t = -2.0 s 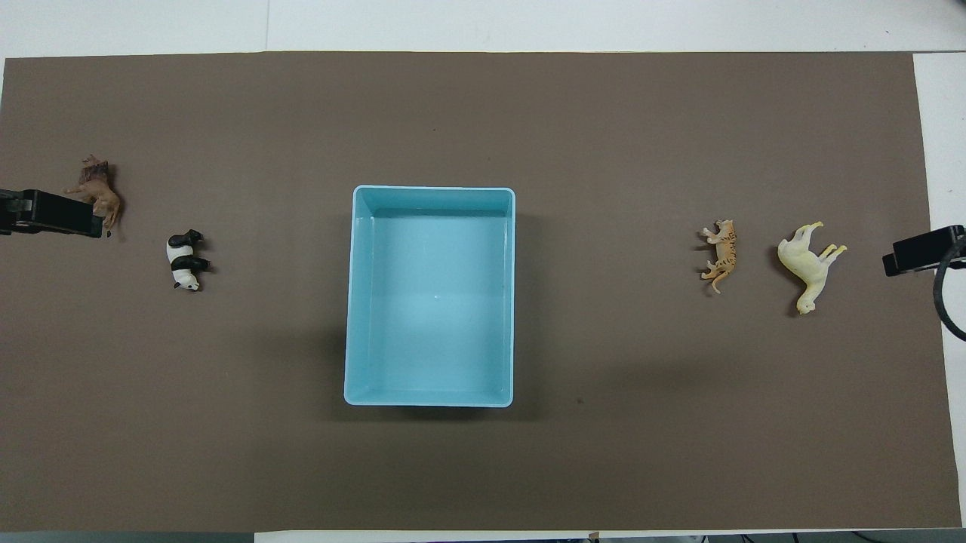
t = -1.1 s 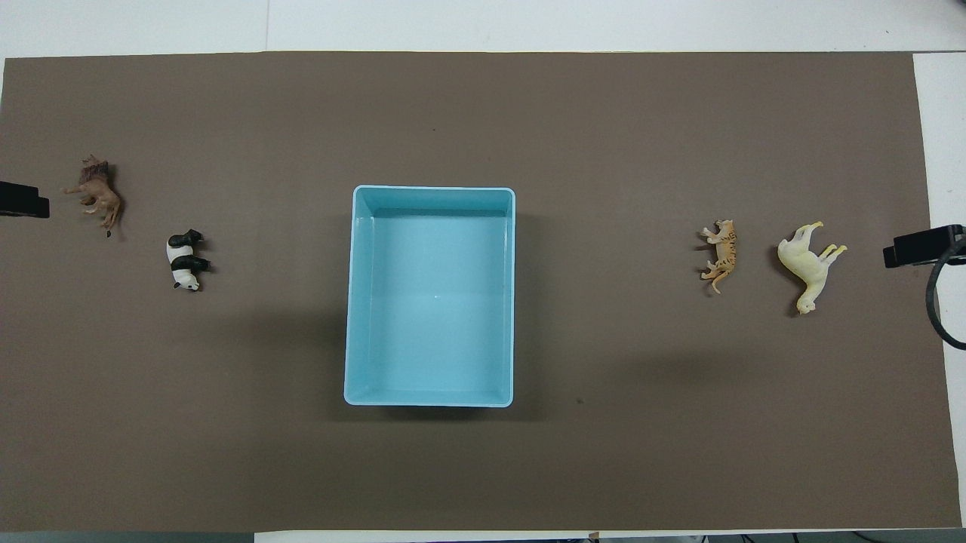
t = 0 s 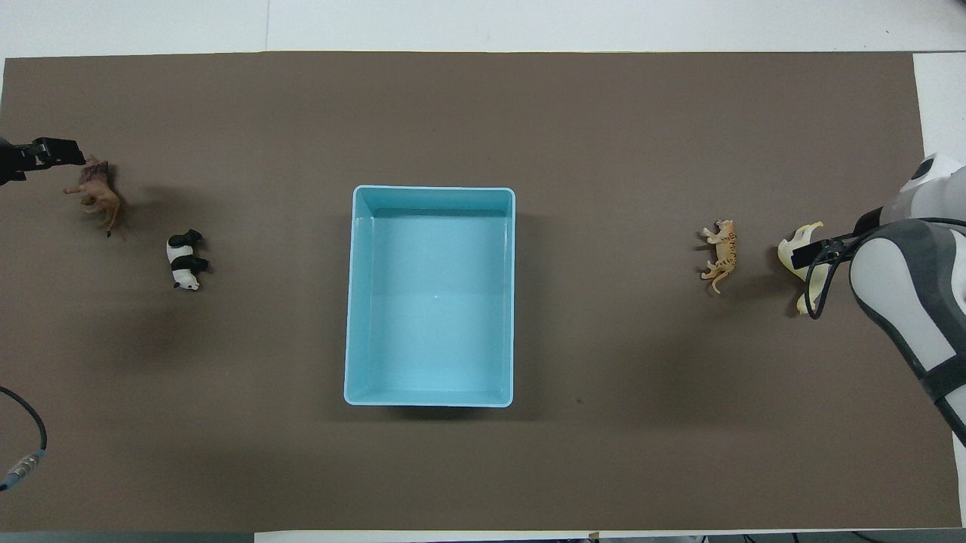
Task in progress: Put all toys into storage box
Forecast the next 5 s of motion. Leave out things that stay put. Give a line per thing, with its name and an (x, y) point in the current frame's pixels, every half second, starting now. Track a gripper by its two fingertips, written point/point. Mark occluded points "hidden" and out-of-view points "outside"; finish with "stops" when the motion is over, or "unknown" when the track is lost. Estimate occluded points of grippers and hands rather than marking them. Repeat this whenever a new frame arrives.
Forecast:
brown toy lion: (98, 193) (98, 193) (98, 193) (98, 195) (92, 195) (109, 178) (193, 183) (293, 219) (309, 232) (311, 230) (399, 266)
cream toy llama: (807, 264) (807, 264) (807, 264) (813, 259) (829, 241) (736, 221) (594, 243) (523, 255) (485, 261) (424, 267) (424, 267)
robot's left gripper: (74, 156)/(18, 171) (87, 169)/(38, 191) (108, 181)/(61, 203) (118, 184)/(71, 205) (103, 195)/(83, 202) (110, 167)/(95, 173) (222, 178)/(213, 184) (331, 225)/(322, 231) (324, 226)/(315, 233) (324, 224)/(316, 230) (409, 252)/(402, 257)
robot's right gripper: (852, 251)/(797, 261) (834, 242)/(785, 266) (826, 246)/(780, 270) (818, 253)/(797, 264) (843, 231)/(821, 237) (749, 204)/(723, 203) (606, 238)/(581, 234) (524, 238)/(499, 232) (520, 242)/(471, 229) (592, 212)/(524, 206) (727, 162)/(663, 170)

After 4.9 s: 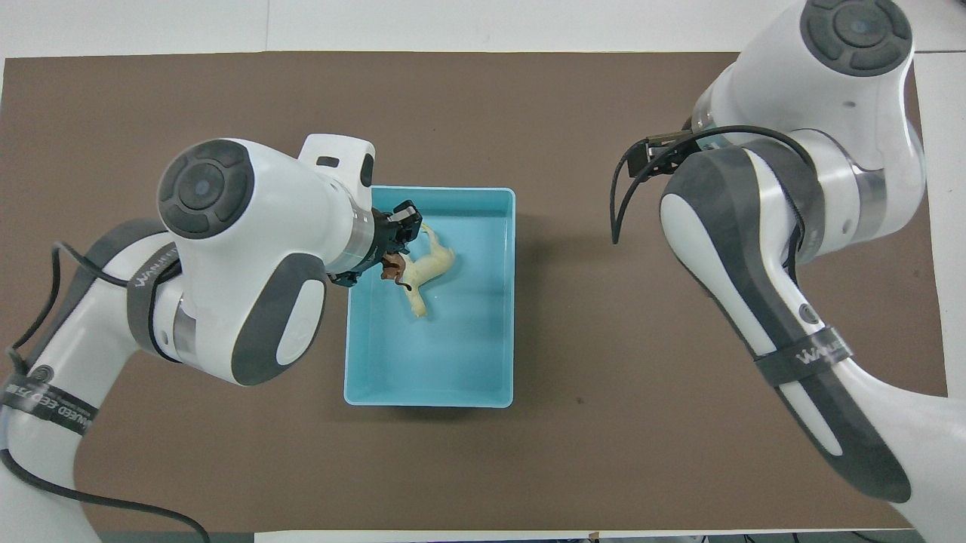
brown toy lion: (386, 255) (454, 313) (475, 330) (475, 330) (475, 330) (475, 330) (475, 330) (475, 330) hidden (475, 332) (475, 332)
black and white toy panda: hidden hidden (186, 259) (186, 259) (186, 259) (186, 259) (184, 258) (156, 241) (207, 244) (352, 262) (423, 290)
orange toy tiger: hidden (722, 253) (722, 253) (722, 253) (725, 250) (710, 211) (520, 241) hidden (475, 275) stops
robot's left gripper: (401, 244)/(393, 250) (408, 248)/(372, 273) (244, 218)/(182, 237) (159, 199)/(98, 207) (185, 215)/(130, 222) (205, 237)/(153, 243) (196, 239)/(169, 242) (173, 221)/(143, 226) (219, 224)/(189, 231) (355, 236)/(327, 250) (420, 245)/(377, 272)
robot's right gripper: (708, 167)/(642, 173) (772, 219)/(714, 220) (771, 253)/(716, 252) (757, 252)/(705, 247) (736, 250)/(716, 247) (725, 210)/(704, 206) (540, 232)/(518, 226) (460, 253)/(439, 247) (489, 254)/(435, 237) (691, 188)/(618, 177) outside/(877, 211)

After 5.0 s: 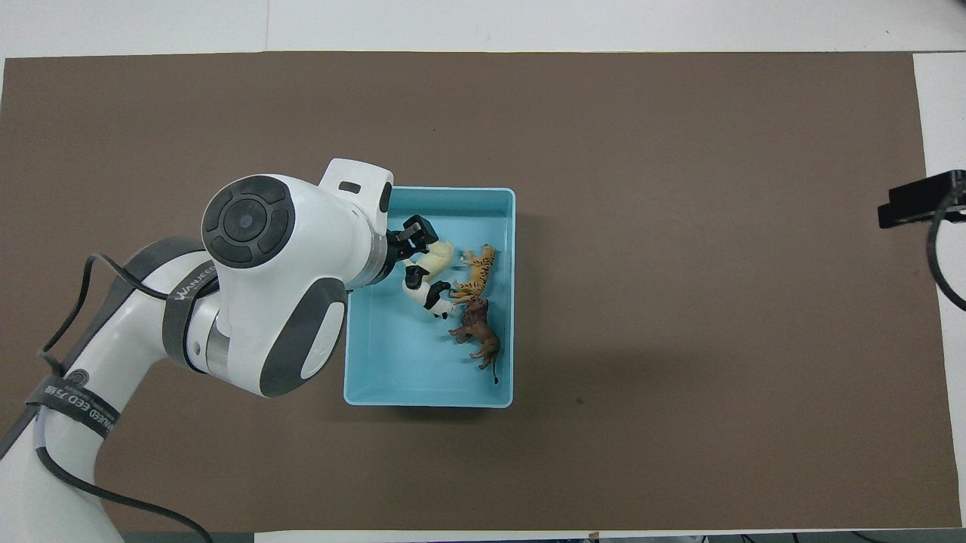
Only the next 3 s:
robot's left gripper: (421, 244)/(375, 273) (315, 236)/(254, 273) (113, 256)/(26, 279) (86, 259)/outside (48, 255)/outside (24, 256)/outside (62, 250)/outside
robot's right gripper: outside/(889, 217) (952, 264)/(868, 265) (914, 252)/(836, 253) (924, 254)/(844, 256) stops

